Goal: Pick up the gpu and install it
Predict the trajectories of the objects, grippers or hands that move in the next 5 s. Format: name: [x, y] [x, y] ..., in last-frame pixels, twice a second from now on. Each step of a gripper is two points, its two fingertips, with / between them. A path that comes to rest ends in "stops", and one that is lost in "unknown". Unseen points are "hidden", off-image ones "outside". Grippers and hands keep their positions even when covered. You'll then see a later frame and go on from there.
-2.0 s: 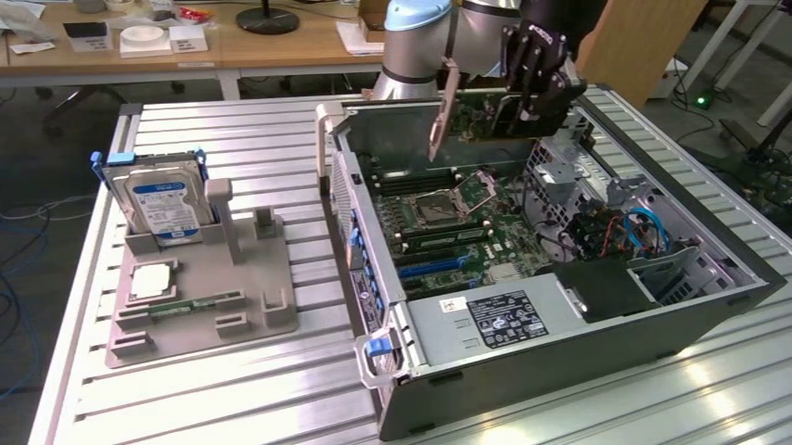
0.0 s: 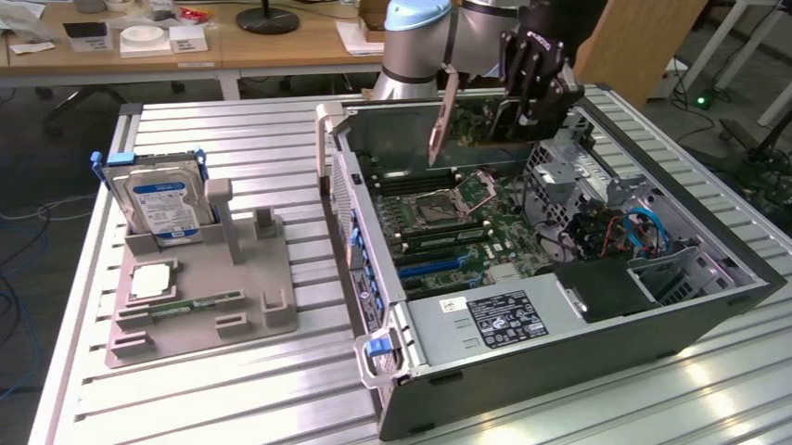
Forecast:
green graphics card: [494, 120] [492, 123] [491, 129] [490, 135] [489, 141] [487, 146] [484, 150] [483, 153] [481, 157] [478, 162] [475, 166]
gripper: [507, 127]/[514, 137] [506, 131]/[513, 141] [505, 136]/[512, 145] [503, 142]/[510, 152] [501, 148]/[507, 158] [498, 153]/[504, 162] [495, 155]/[501, 164] [496, 159]/[502, 169] [490, 163]/[496, 172] [486, 166]/[492, 176] [486, 170]/[492, 180]

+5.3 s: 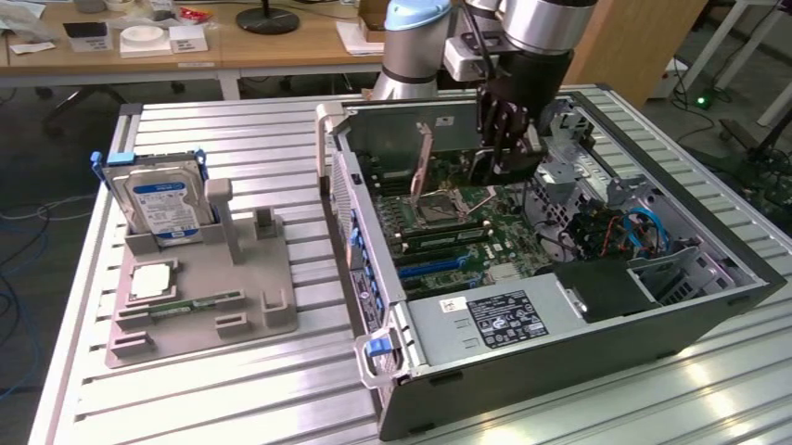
green graphics card: [473, 168] [470, 173] [467, 178] [464, 183] [462, 188] [457, 194] [452, 200] [449, 205] [445, 211] [443, 219] [441, 225]
gripper: [485, 172]/[491, 182] [478, 177]/[483, 187] [475, 182]/[480, 192] [476, 187]/[481, 197] [474, 191]/[479, 202] [467, 197]/[472, 207] [465, 203]/[470, 213] [464, 209]/[469, 220] [458, 215]/[463, 226] [458, 222]/[463, 233] [455, 231]/[459, 242]

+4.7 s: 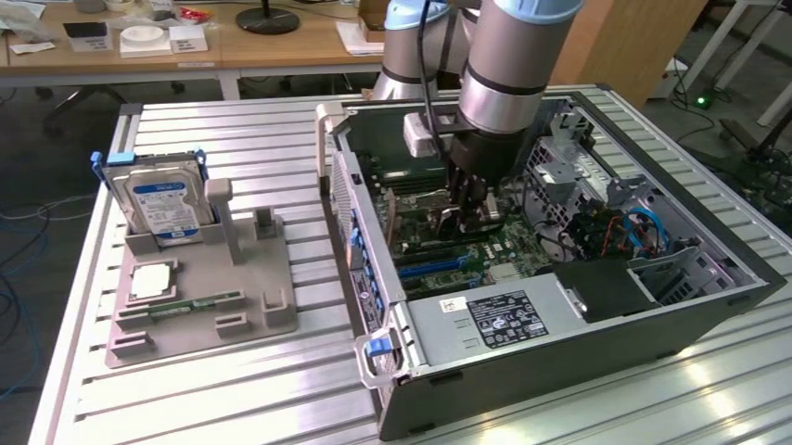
green graphics card: [442, 222] [441, 227] [441, 232] [440, 235] [439, 237] [438, 238] [438, 240] [437, 241] [436, 243] stops
gripper: [454, 227]/[459, 238] [454, 233]/[459, 243] [453, 235]/[458, 246] [452, 237]/[457, 248] [450, 239]/[454, 250] [449, 241]/[453, 252] [447, 242]/[452, 253] [447, 245]/[451, 255] [446, 247]/[450, 258] stops

